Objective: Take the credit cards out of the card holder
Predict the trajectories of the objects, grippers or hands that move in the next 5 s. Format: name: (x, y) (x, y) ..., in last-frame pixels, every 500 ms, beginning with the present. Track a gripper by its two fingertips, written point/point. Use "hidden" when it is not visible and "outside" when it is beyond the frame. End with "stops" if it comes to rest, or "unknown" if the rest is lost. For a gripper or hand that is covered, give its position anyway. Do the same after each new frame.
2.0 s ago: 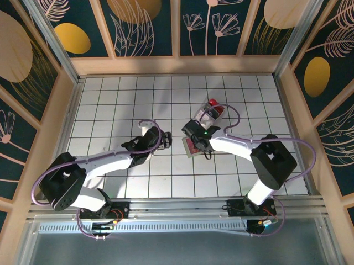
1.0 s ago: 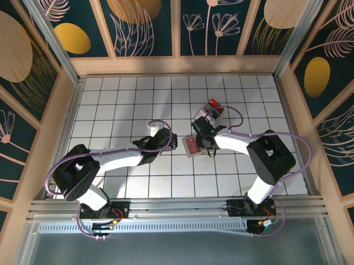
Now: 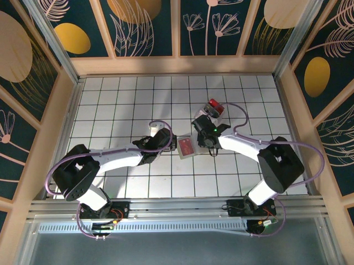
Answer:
robot's left gripper: (152, 139)/(171, 138) (156, 144)/(175, 145) (157, 146)/(175, 148) (157, 146)/(175, 148) (155, 147)/(174, 148) (151, 149)/(170, 148) stops
robot's right gripper: (204, 141)/(210, 141) (196, 139)/(199, 139) (190, 143)/(193, 144) (189, 146)/(193, 146) (187, 147)/(190, 147) (184, 147)/(186, 148) (184, 147)/(185, 148) (184, 146)/(185, 147) (185, 146)/(186, 146) (184, 148)/(188, 150) (183, 149)/(187, 151)

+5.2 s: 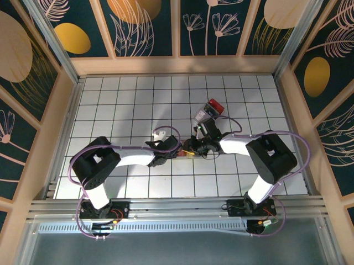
robot's right gripper: (183, 149)/(186, 151) (183, 147)/(185, 149) (181, 147)/(184, 149) (182, 145)/(184, 146) (186, 143)/(188, 144) (186, 143)/(188, 144) (187, 145)/(189, 147) (185, 145)/(187, 146) (184, 146)/(187, 148) (183, 147)/(184, 148) (181, 149)/(182, 150)

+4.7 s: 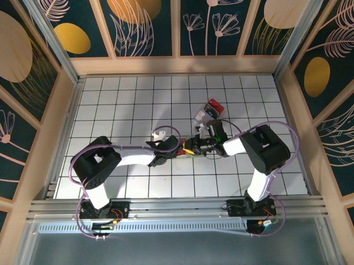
red credit card: (180, 147) (181, 147) (182, 147) (185, 146) (188, 144) (188, 144) (189, 143) (189, 143) (188, 144) (188, 144) (190, 141)
robot's left gripper: (151, 150)/(169, 148) (151, 150)/(169, 148) (151, 150)/(169, 148) (151, 150)/(169, 148) (150, 149)/(169, 148) (157, 140)/(176, 141) (160, 140)/(178, 141) (157, 143)/(176, 143) (154, 145)/(173, 145) stops
robot's right gripper: (182, 148)/(183, 149) (182, 149)/(183, 150) (184, 148)/(185, 150) (188, 148)/(188, 148) (192, 146)/(192, 146) (192, 146)/(192, 146) (193, 145)/(193, 145) (193, 144)/(194, 145) (190, 142)/(192, 143) (189, 145)/(193, 147) (189, 145)/(189, 145)

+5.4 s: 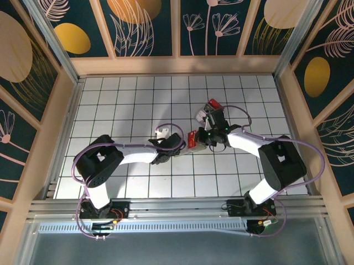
card holder with clear sleeves: (188, 144) (185, 144) (182, 144) stops
red credit card: (192, 139) (201, 125) (210, 110) (218, 99) (218, 100) (217, 101) (217, 100) (217, 100) (216, 105) stops
robot's left gripper: (153, 146)/(172, 145) (150, 144)/(169, 143) (144, 143)/(163, 142) stops
robot's right gripper: (195, 140)/(195, 140) (204, 118)/(204, 118) (214, 106)/(215, 106) (219, 100)/(220, 100) (218, 99)/(218, 99) (217, 103)/(217, 103) (219, 99)/(219, 99) (218, 100)/(218, 100) (217, 106)/(217, 106) stops

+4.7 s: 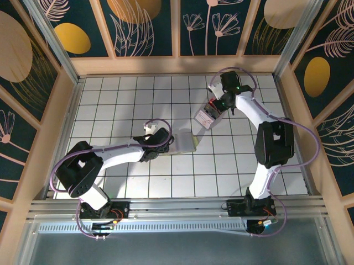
card holder with clear sleeves: (179, 144) (179, 144) (179, 144) (179, 144) (179, 144) (179, 144) (179, 144) (182, 143) (187, 142) stops
robot's left gripper: (142, 143)/(162, 142) (142, 143)/(162, 142) (142, 142)/(161, 141) (130, 141)/(149, 135) (116, 151)/(131, 139) (115, 154)/(129, 141) (116, 154)/(130, 141) (118, 147)/(134, 136) (136, 137)/(154, 131) (139, 136)/(158, 132) (152, 136)/(171, 136)
robot's right gripper: (219, 106)/(219, 105) (216, 109)/(217, 108) (219, 101)/(224, 99) (196, 117)/(204, 115) (170, 146)/(179, 144) (165, 144)/(175, 142) (165, 145)/(174, 143) (172, 144)/(175, 143) (180, 140)/(186, 139) (192, 139)/(196, 139) (203, 141)/(206, 141)

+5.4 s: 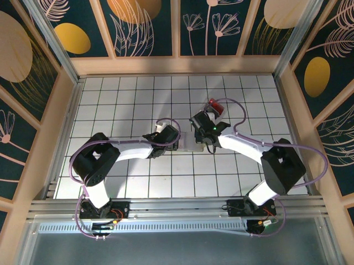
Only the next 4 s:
card holder with clear sleeves: (187, 142) (187, 142) (187, 142) (186, 142) (184, 143) (182, 144) (180, 146) stops
robot's left gripper: (154, 139)/(173, 140) (149, 144)/(168, 142) (149, 144)/(168, 143) (149, 145)/(167, 143) (144, 150)/(162, 148) stops
robot's right gripper: (203, 135)/(206, 135) (189, 137)/(191, 137) (182, 141)/(186, 141) (180, 141)/(183, 141) (175, 144)/(178, 145) (173, 144)/(178, 146) stops

